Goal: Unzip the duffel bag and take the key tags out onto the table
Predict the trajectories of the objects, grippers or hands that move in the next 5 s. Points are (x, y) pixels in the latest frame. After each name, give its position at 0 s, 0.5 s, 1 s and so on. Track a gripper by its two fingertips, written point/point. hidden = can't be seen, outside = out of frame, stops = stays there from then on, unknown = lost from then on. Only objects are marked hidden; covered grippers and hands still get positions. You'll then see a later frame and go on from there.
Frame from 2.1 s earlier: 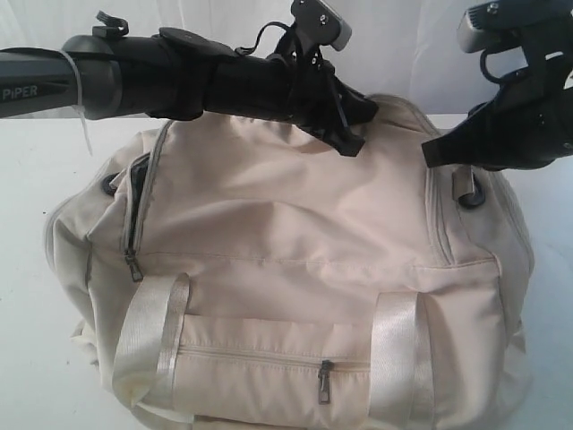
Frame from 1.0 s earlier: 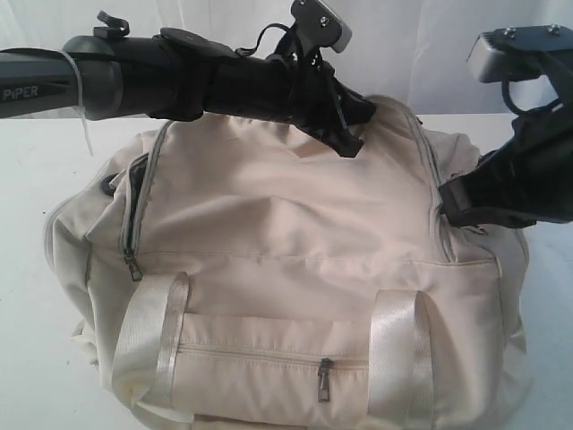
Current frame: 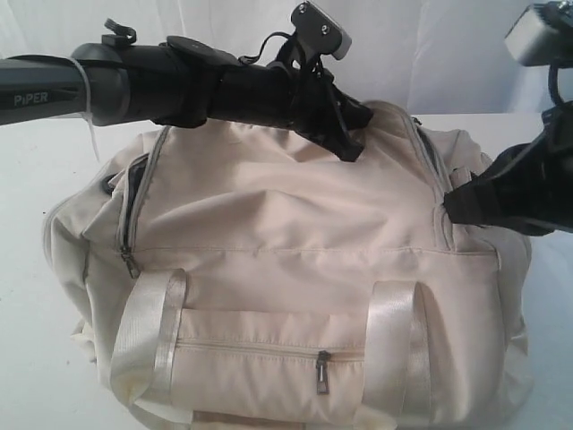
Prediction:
robot's left gripper: (358, 111)/(364, 116) (362, 115)/(368, 119) (350, 112)/(355, 116) (300, 159)/(318, 184) (255, 220)/(257, 222) (122, 254)/(124, 257) (118, 251)/(121, 253) (119, 246)/(121, 249) (120, 246)/(122, 249) (122, 246)/(124, 248) (106, 233)/(108, 236)
robot's right gripper: (448, 213)/(450, 213) (447, 277)/(449, 277) (425, 244)/(478, 230) (452, 187)/(510, 169) (453, 122)/(512, 92) (364, 119)/(412, 113) (349, 146)/(396, 148) (367, 151)/(417, 154) (363, 154)/(409, 160) (386, 147)/(389, 148) (354, 169)/(356, 169)

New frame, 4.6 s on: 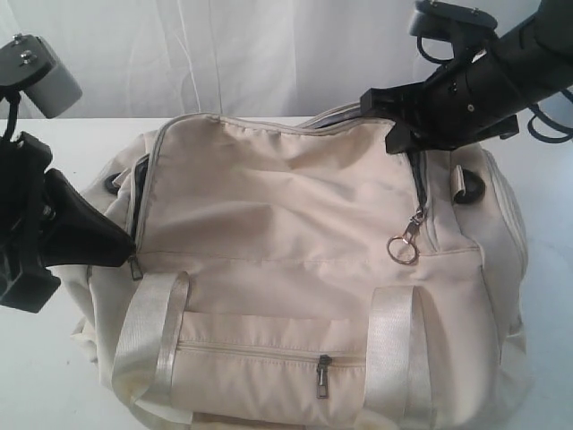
robot's left gripper: (122, 246)/(125, 249) (92, 226)/(95, 229) (85, 221)/(87, 224) (85, 221)/(87, 224) (85, 221)/(88, 224) (86, 226)/(88, 229) (86, 228)/(88, 231) (86, 228)/(88, 231) (82, 228)/(85, 231) (98, 213)/(101, 216) (201, 174)/(203, 176)
robot's right gripper: (386, 148)/(388, 148) (339, 189)/(340, 189) outside (373, 332)/(413, 271) (275, 242)/(326, 218) (274, 252)/(276, 251) (196, 415)/(197, 413) outside (302, 228)/(306, 224) (521, 179)/(521, 179) (563, 189)/(563, 189)

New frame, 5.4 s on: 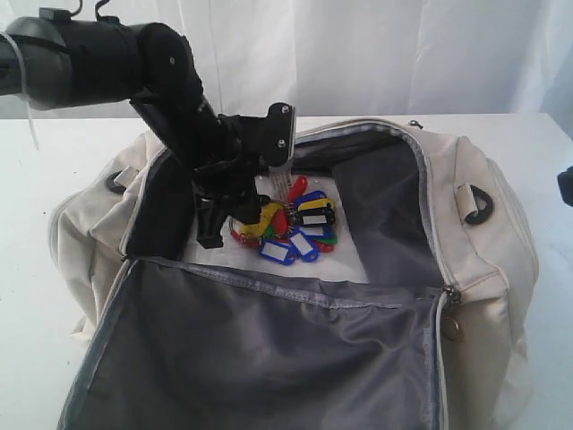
ring of colourful key tags: (284, 222) (286, 227) (286, 228) (286, 233) (232, 160) (171, 150) (99, 233) (41, 301) stops
robot's left gripper: (255, 209)/(255, 220) (241, 220)/(236, 256) (246, 225)/(241, 267) (248, 247)/(243, 267) (253, 167)/(253, 178) (87, 81)/(91, 92) outside (67, 319)/(73, 327) (65, 282)/(91, 316) (3, 191)/(25, 209) outside

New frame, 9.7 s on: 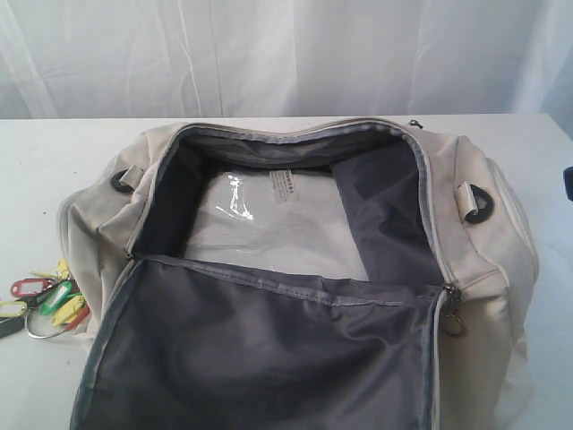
robot's right gripper: (569, 182)/(569, 182) outside outside outside outside outside outside outside stops

